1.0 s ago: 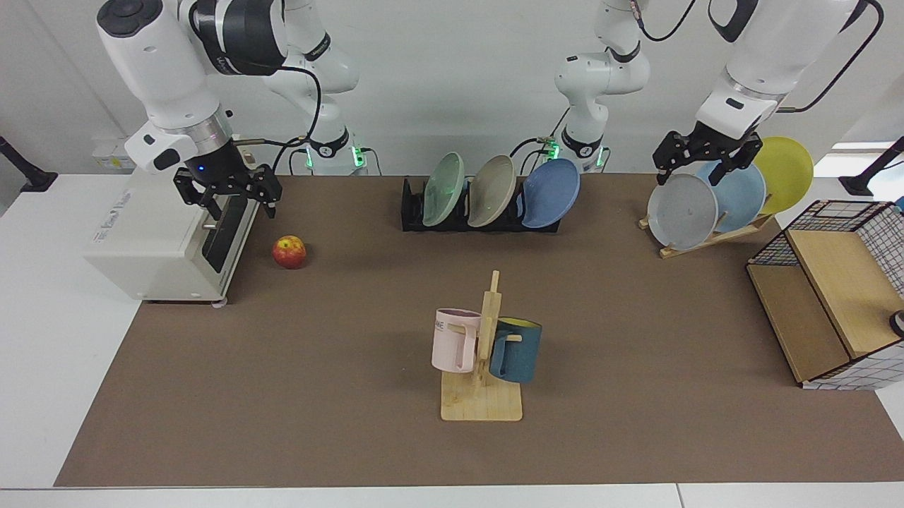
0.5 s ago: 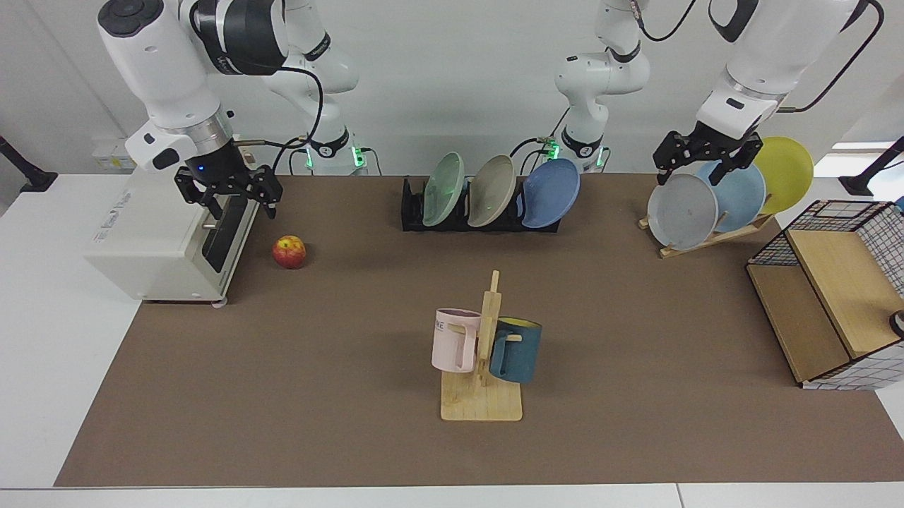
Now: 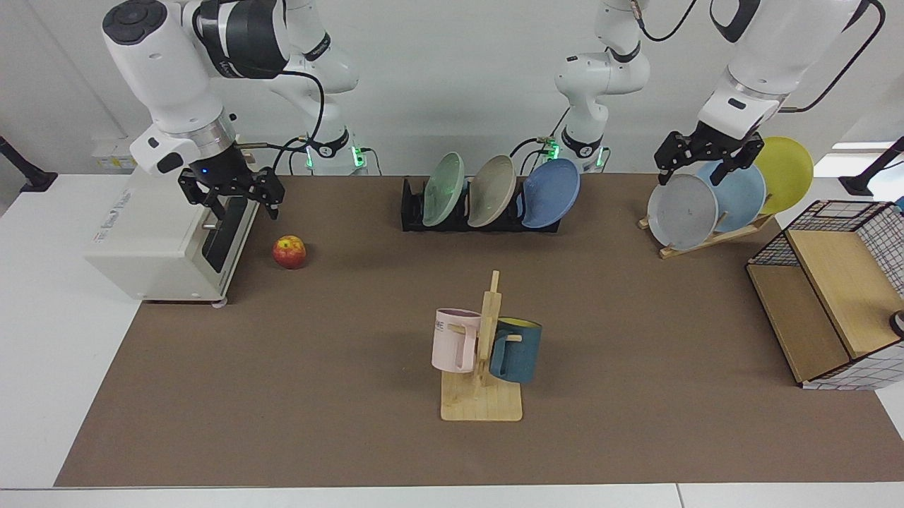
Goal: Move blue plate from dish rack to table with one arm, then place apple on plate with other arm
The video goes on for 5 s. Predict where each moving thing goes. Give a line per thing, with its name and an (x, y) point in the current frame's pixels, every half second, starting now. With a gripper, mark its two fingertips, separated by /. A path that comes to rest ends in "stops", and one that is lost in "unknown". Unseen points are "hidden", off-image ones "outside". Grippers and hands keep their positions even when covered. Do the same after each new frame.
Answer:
red apple: (290, 251) (290, 251) (290, 251) (290, 251) (290, 251) (289, 251) (288, 253) (286, 250) (273, 237) (258, 220) (249, 210)
blue plate: (549, 193) (549, 193) (549, 193) (549, 193) (549, 193) (549, 193) (551, 192) (561, 187) (586, 189) (604, 212) (601, 246)
robot's left gripper: (663, 183)/(712, 183) (663, 181)/(711, 181) (648, 174)/(696, 175) (600, 169)/(643, 172) (562, 182)/(599, 187) (557, 181)/(592, 186) (567, 188)/(576, 190) (585, 177)/(589, 178) (616, 175)/(620, 175) (639, 200)/(643, 200) (643, 237)/(647, 237)
robot's right gripper: (225, 218)/(274, 217) (235, 214)/(281, 214) (250, 221)/(293, 221) (259, 234)/(299, 234) (260, 242)/(298, 243) (266, 248)/(303, 249) (275, 256)/(304, 256) (276, 254)/(306, 254) (262, 241)/(295, 241) (244, 223)/(280, 224) (234, 214)/(273, 214)

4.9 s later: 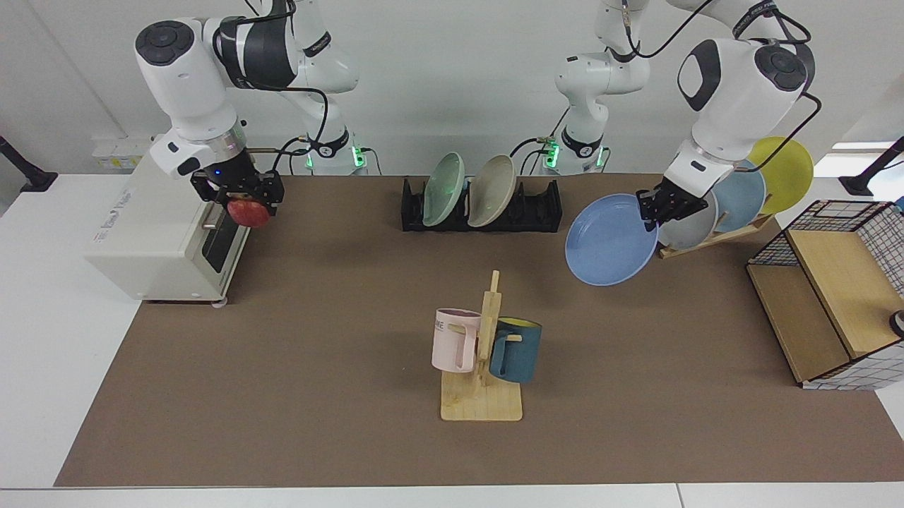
red apple: (249, 210) (250, 210) (262, 211) (275, 210) (301, 208) (384, 209) (445, 229) (480, 250) (485, 263) (489, 277) (502, 277)
blue plate: (612, 238) (557, 278) (515, 280) (487, 276) stops
robot's left gripper: (646, 230)/(650, 230) (592, 272)/(595, 272) (545, 275)/(548, 276) (517, 273)/(521, 274) (515, 268)/(547, 275) (612, 218)/(659, 222) (638, 194)/(689, 199) (642, 179)/(692, 185) stops
robot's right gripper: (234, 214)/(273, 214) (235, 214)/(274, 215) (248, 215)/(286, 214) (256, 214)/(294, 213) (286, 212)/(324, 210) (373, 211)/(408, 211) (432, 229)/(466, 231) (469, 252)/(501, 256) (471, 266)/(501, 272) (468, 262)/(505, 268) (422, 245)/(464, 249)

